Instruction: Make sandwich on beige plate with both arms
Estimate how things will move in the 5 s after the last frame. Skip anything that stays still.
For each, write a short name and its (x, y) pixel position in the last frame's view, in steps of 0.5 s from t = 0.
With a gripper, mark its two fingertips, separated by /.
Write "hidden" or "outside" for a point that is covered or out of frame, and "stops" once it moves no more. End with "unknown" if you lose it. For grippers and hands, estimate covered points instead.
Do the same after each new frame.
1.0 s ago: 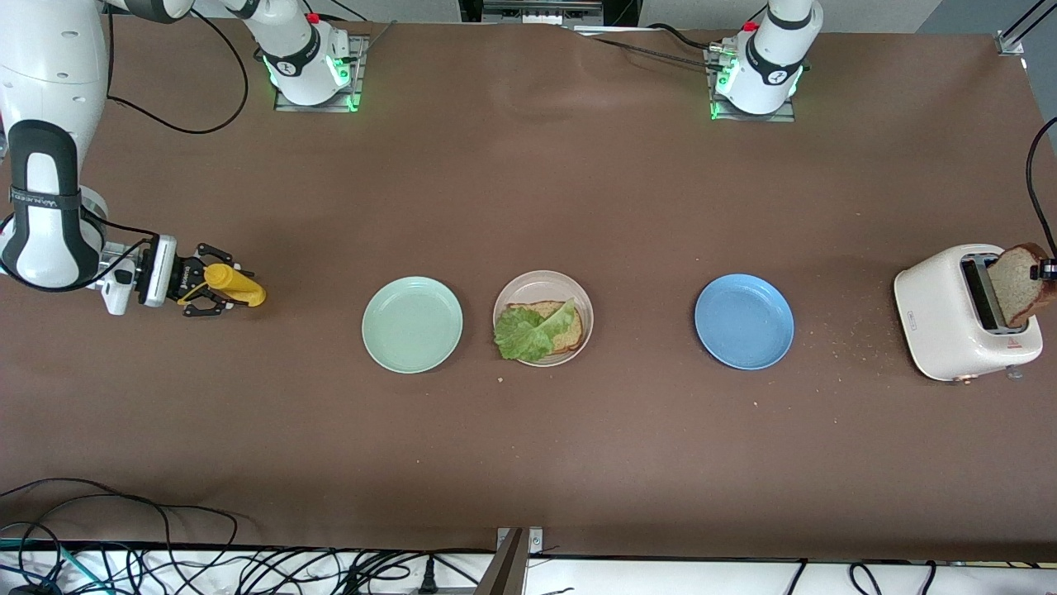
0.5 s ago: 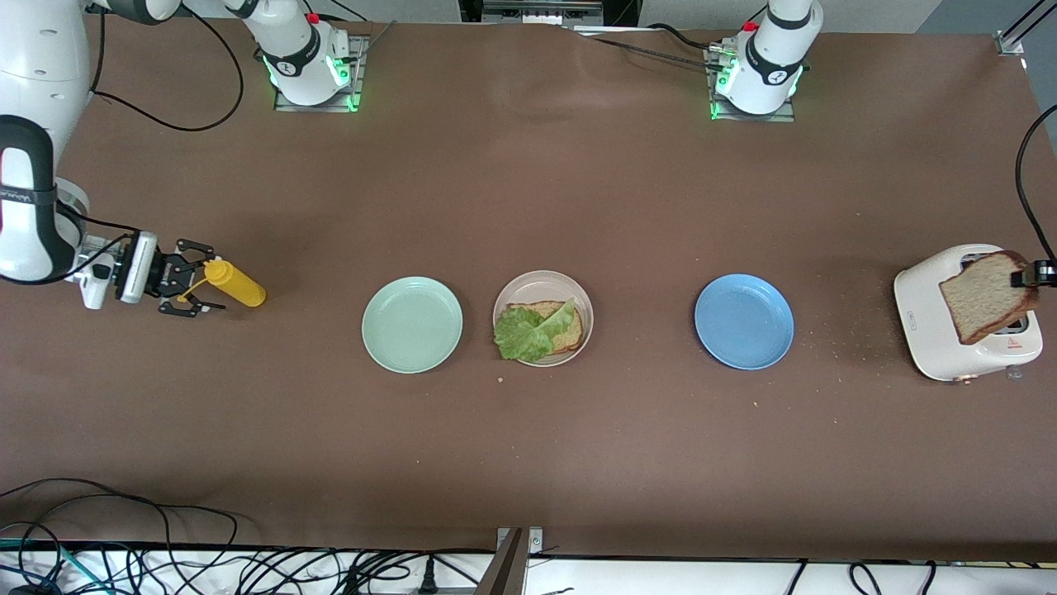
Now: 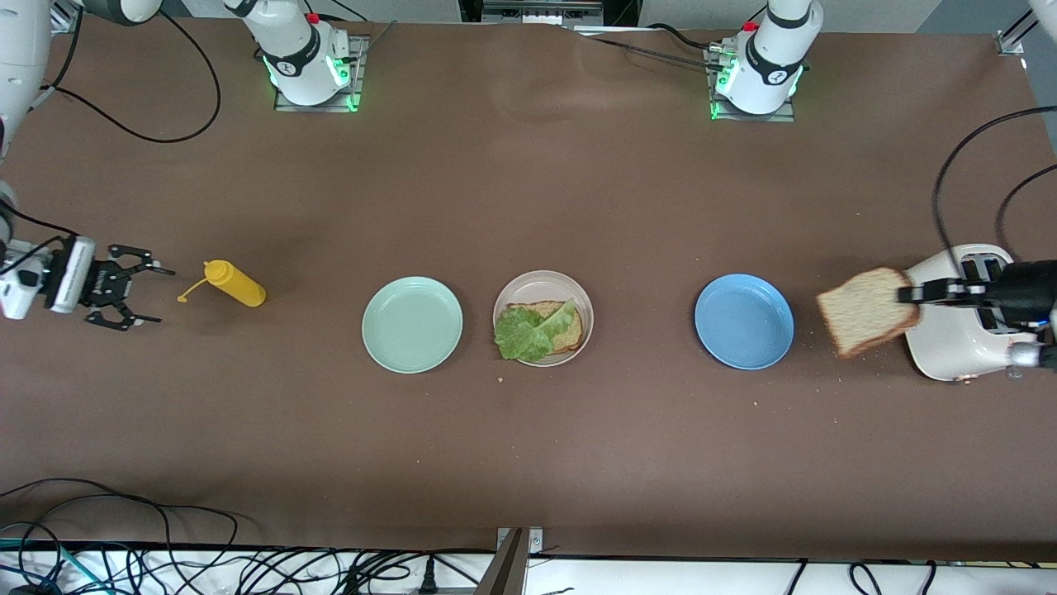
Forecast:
top bread slice: (867, 312) (747, 316) (627, 319) (550, 316) (535, 310) (534, 308) (531, 312) (532, 317) (538, 321) stops
robot's left gripper: (899, 295)/(902, 295) (760, 301)/(761, 302) (628, 310)/(630, 311) (568, 307)/(570, 308) (550, 301)/(552, 302) (552, 299)/(554, 300) (552, 306)/(554, 307) (551, 313)/(553, 313) (561, 320)/(579, 324) (590, 325)/(612, 330) (672, 341)/(696, 346)
robot's right gripper: (163, 318)/(175, 275) (81, 325)/(102, 279) (80, 312)/(114, 285) (105, 292)/(152, 286) (89, 270)/(144, 270) (79, 267)/(145, 268) (86, 259)/(150, 260) (91, 255)/(154, 255) stops

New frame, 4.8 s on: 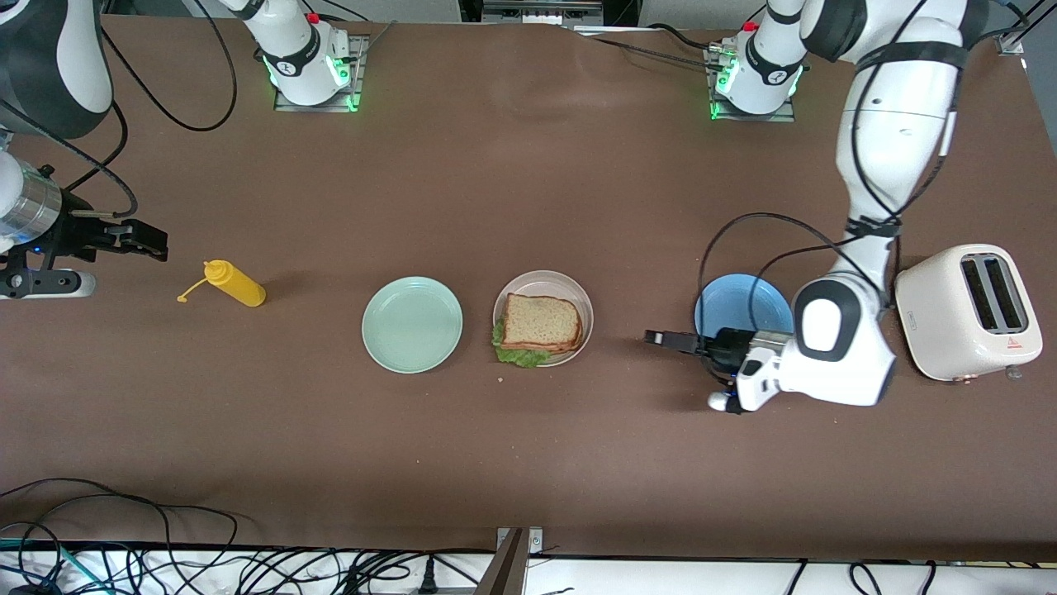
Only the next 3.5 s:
robot's left gripper: (643, 335)/(666, 340) (719, 345)/(749, 350) (774, 336)/(815, 339) (825, 303)/(877, 303) (849, 274)/(905, 275) (876, 243)/(937, 244) (864, 244)/(925, 246) unknown

